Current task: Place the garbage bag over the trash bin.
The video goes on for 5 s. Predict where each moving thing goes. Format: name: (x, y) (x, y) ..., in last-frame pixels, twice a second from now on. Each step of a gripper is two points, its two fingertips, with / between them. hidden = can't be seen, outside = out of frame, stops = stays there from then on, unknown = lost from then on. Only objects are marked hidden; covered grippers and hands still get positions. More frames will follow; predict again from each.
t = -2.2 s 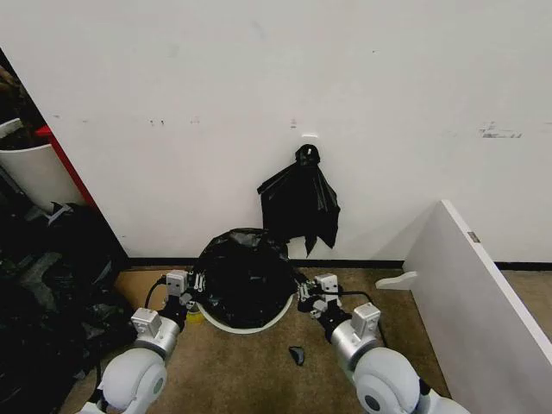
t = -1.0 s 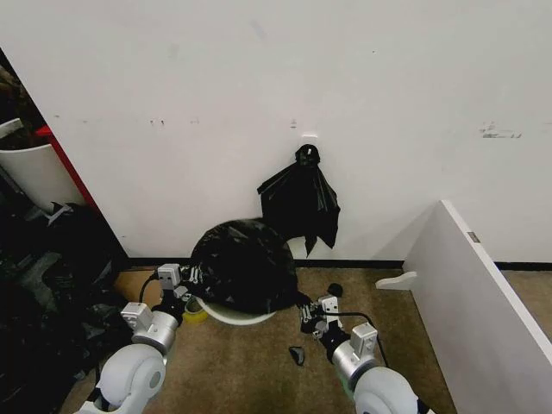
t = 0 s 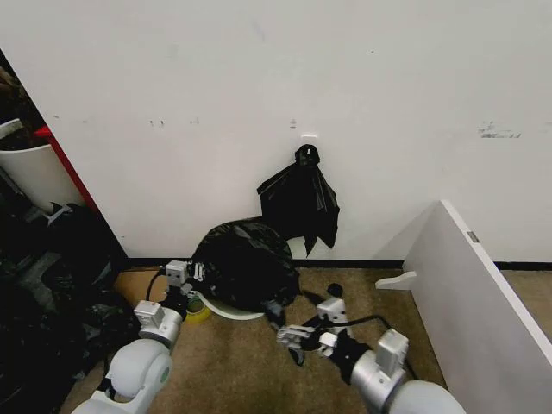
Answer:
black garbage bag: (245, 266) (256, 275) (260, 277) (260, 277) (256, 273) (253, 269) (252, 265) (254, 264) (242, 256) (236, 252) (255, 266)
white round trash bin: (242, 271) (254, 277) (258, 277) (258, 277) (255, 272) (252, 266) (251, 263) (253, 263) (241, 256) (236, 253) (255, 266)
robot's left gripper: (205, 247)/(205, 247) (215, 251)/(215, 251) (219, 251)/(219, 252) (219, 251)/(220, 251) (212, 249)/(213, 249) (204, 244)/(205, 244) (212, 252)/(213, 252) (215, 258)/(215, 258) (201, 253)/(202, 252) (194, 247)/(194, 247) (223, 253)/(223, 253)
robot's right gripper: (298, 293)/(267, 310) (278, 290)/(249, 301) (277, 291)/(253, 300) (269, 294)/(260, 297) (254, 301)/(254, 301) (253, 327)/(253, 327) (251, 321)/(251, 321) (272, 310)/(272, 310) (274, 313)/(269, 320) (293, 302)/(276, 314) (274, 274)/(273, 275)

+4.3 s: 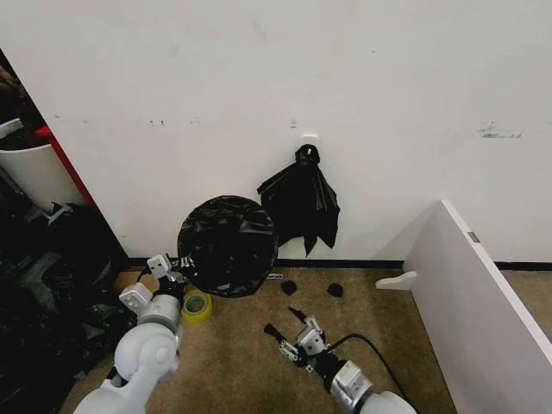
black garbage bag: (228, 247) (247, 260) (267, 274) (279, 283) (284, 288) (285, 290) (287, 292) (290, 297) (296, 302) (300, 307) (301, 309)
white round trash bin: (228, 248) (247, 261) (267, 274) (279, 283) (283, 288) (285, 290) (286, 291) (290, 295) (296, 298) (300, 301) (301, 302)
robot's left gripper: (189, 246)/(190, 246) (212, 250)/(213, 250) (232, 259)/(233, 259) (238, 262)/(239, 262) (242, 266)/(242, 266) (243, 267)/(243, 267) (245, 268)/(246, 268) (251, 272)/(251, 272) (254, 273)/(255, 274) (260, 278)/(261, 278) (259, 276)/(259, 276)
robot's right gripper: (289, 311)/(273, 326) (284, 275)/(277, 278) (268, 275)/(268, 275) (277, 260)/(277, 260) (282, 257)/(282, 257) (287, 260)/(287, 260) (288, 264)/(288, 264) (294, 269)/(294, 269) (291, 274)/(291, 274) (295, 276)/(295, 276) (284, 293)/(284, 293)

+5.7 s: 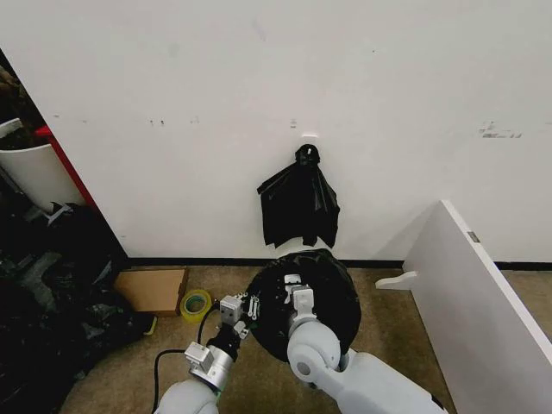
black garbage bag: (303, 306) (303, 308) (299, 304) (297, 304) (299, 310) (296, 307) (301, 313) (303, 314) (303, 316) (303, 318) (299, 311)
white round trash bin: (303, 300) (303, 302) (299, 300) (297, 303) (299, 310) (296, 307) (300, 313) (302, 314) (302, 316) (302, 318) (298, 311)
robot's right gripper: (285, 283)/(285, 283) (289, 284)/(289, 284) (285, 282)/(285, 282) (291, 276)/(291, 276) (292, 281)/(292, 281) (294, 280)/(294, 280) (297, 277)/(297, 277) (292, 282)/(292, 282) (295, 288)/(295, 288) (296, 287)/(296, 287) (287, 297)/(286, 297)

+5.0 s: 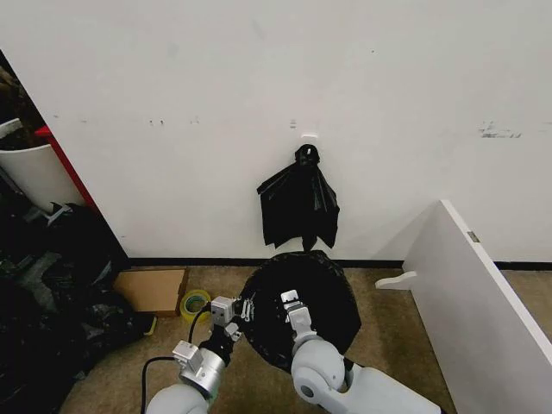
black garbage bag: (299, 311) (300, 315) (289, 296) (269, 286) (270, 305) (275, 311) stops
white round trash bin: (298, 311) (299, 315) (288, 296) (269, 287) (270, 306) (274, 314) stops
robot's left gripper: (256, 282)/(256, 282) (256, 282)/(256, 282) (246, 271)/(246, 271) (226, 280)/(227, 280) (237, 301)/(238, 300) (230, 298)/(245, 290) (216, 289)/(244, 280) (134, 283)/(176, 282) (141, 284)/(186, 285) (145, 281)/(190, 284) (157, 279)/(200, 284)
robot's right gripper: (287, 297)/(286, 297) (291, 293)/(291, 293) (281, 289)/(281, 289) (294, 274)/(293, 274) (337, 260)/(316, 262) (343, 267)/(308, 270) (343, 267)/(308, 269) (372, 256)/(334, 257) (403, 273)/(363, 273) (403, 282)/(363, 281) (400, 280)/(360, 280)

